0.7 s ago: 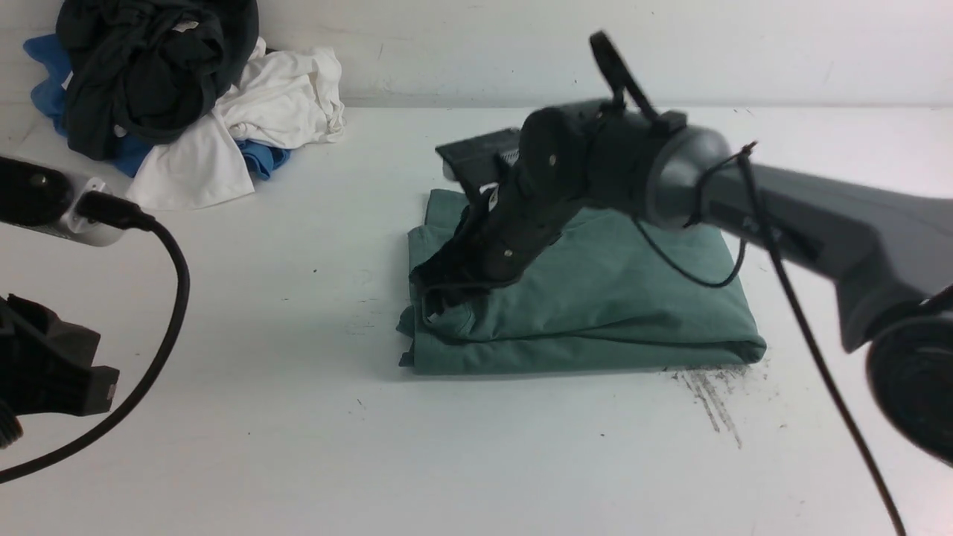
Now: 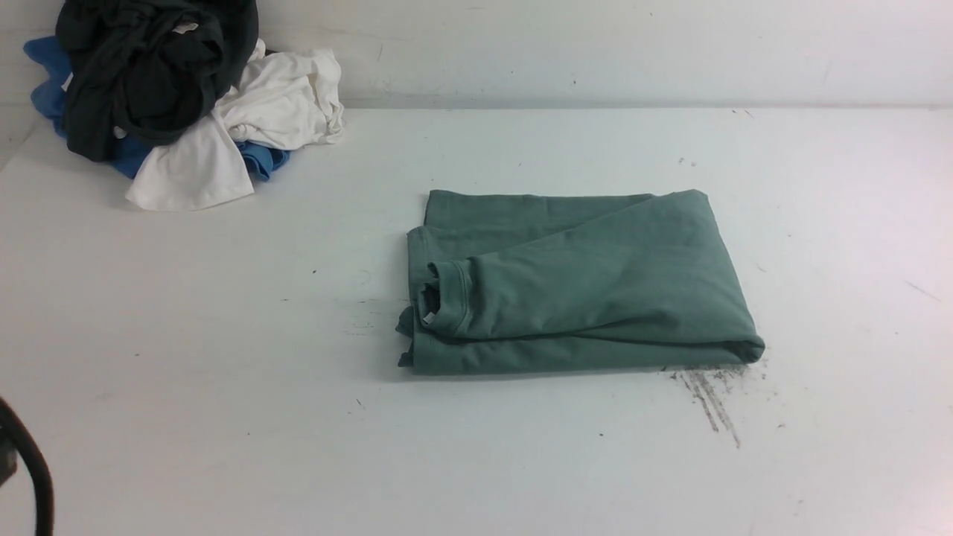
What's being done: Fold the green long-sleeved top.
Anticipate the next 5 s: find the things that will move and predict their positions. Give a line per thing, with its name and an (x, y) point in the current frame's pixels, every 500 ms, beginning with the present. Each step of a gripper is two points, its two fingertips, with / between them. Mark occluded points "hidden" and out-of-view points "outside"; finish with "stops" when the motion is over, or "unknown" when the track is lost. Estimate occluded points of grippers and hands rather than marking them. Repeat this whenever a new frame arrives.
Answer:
robot's left gripper: outside outside outside outside outside outside (0, 437)/(1, 437) outside stops
robot's right gripper: outside outside (917, 373)/(917, 373) (904, 512)/(904, 512) outside outside stops

